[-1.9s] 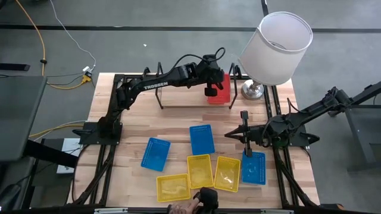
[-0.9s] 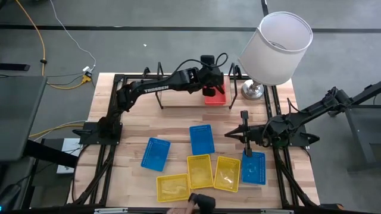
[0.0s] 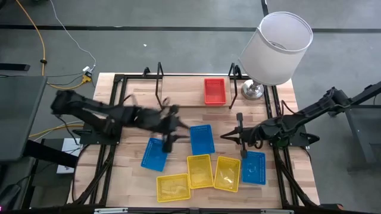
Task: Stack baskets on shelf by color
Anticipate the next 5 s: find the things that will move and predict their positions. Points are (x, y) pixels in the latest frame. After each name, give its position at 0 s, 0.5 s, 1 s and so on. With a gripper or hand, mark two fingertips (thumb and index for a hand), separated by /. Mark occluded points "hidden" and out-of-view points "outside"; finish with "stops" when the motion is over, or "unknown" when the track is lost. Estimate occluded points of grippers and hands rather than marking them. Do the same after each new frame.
blue plastic basket: (202, 140) (202, 140) (202, 140) (202, 140) (202, 140) (193, 124) (183, 108) (190, 97) (193, 91) stops
robot's left gripper: (190, 130)/(189, 137) (160, 127)/(159, 133) (157, 130)/(156, 136) stops
robot's right gripper: (220, 137)/(220, 137) (205, 132)/(205, 131) (210, 149)/(210, 142) (213, 156)/(211, 148) (211, 156)/(210, 149) (208, 147)/(208, 146) (192, 120)/(192, 119) (195, 106)/(195, 106) (200, 103)/(200, 103) (198, 100)/(198, 100) (199, 100)/(199, 100)

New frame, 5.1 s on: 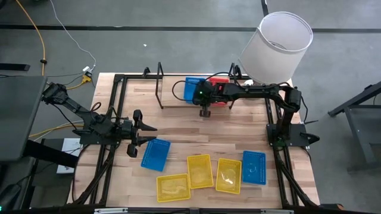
blue plastic basket: (254, 168) (254, 168) (254, 168) (254, 168) (254, 168) (254, 168) (254, 168) (251, 157) (229, 125) (203, 87) (197, 82)
robot's right gripper: (198, 101)/(198, 101) (198, 104)/(199, 101) (207, 121)/(207, 113) (241, 149)/(242, 141) (248, 179)/(251, 172) (251, 186)/(253, 178) (251, 185)/(253, 177) (254, 173)/(254, 173) (209, 144)/(209, 144) (198, 98)/(198, 98) (195, 100)/(195, 100)

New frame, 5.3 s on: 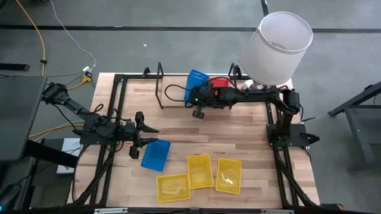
robot's left gripper: (159, 132)/(158, 139) (159, 132)/(158, 139) (159, 132)/(158, 139) (158, 135)/(157, 142) (156, 140)/(155, 146) (156, 137)/(155, 144) (157, 139)/(157, 146) (157, 139)/(157, 146) (158, 145)/(156, 152) (160, 166)/(159, 172) (153, 167)/(151, 173)
robot's right gripper: (196, 99)/(196, 99) (197, 98)/(197, 98) (197, 99)/(199, 93) (208, 123)/(209, 116) (219, 134)/(219, 127) (220, 142)/(220, 135) (220, 147)/(219, 138) stops

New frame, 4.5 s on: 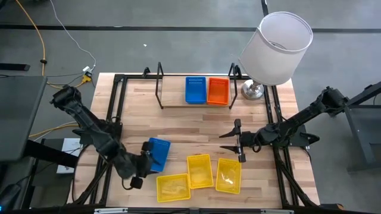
blue plastic basket: (155, 155) (155, 155) (155, 155) (157, 147) (174, 122) (191, 89) (195, 84) (196, 84) (196, 86) stops
robot's left gripper: (160, 166)/(159, 172) (153, 167)/(151, 173) (154, 165)/(153, 170) (155, 162)/(154, 164) (174, 140)/(174, 140) (193, 102)/(193, 102) (197, 97)/(197, 97) (197, 98)/(197, 98) (196, 95)/(197, 97) (196, 92)/(196, 98) (192, 94)/(193, 101)

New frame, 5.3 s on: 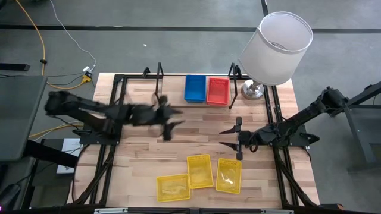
robot's left gripper: (184, 113)/(185, 121) (160, 122)/(160, 129) (166, 123)/(165, 130) (170, 120)/(170, 127) (171, 119)/(171, 126) (171, 120)/(171, 127) (174, 140)/(171, 147) (190, 148)/(189, 155) (201, 150)/(201, 156) stops
robot's right gripper: (219, 142)/(219, 133) (215, 129)/(217, 122) (214, 120)/(216, 113) (214, 117)/(216, 110) (211, 119)/(213, 112) (208, 123)/(209, 115) (212, 140)/(213, 133) stops

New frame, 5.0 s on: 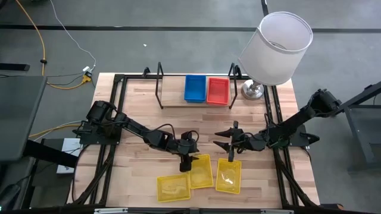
yellow plastic basket: (200, 171) (200, 171) (200, 171) (201, 169) (195, 156) (174, 103) (172, 95) (175, 94) (174, 92) stops
human hand: outside outside outside outside outside outside (141, 209)/(145, 213) (145, 201)/(149, 207) (144, 201)/(149, 207) (143, 204)/(148, 209) outside
robot's left gripper: (199, 152)/(199, 159) (198, 152)/(198, 159) (198, 153)/(197, 160) (198, 152)/(198, 158) (197, 141)/(197, 141) (174, 91)/(174, 91) (176, 83)/(176, 83) (180, 80)/(180, 81) (177, 74)/(177, 78) (181, 85)/(181, 90) (182, 148)/(180, 152)

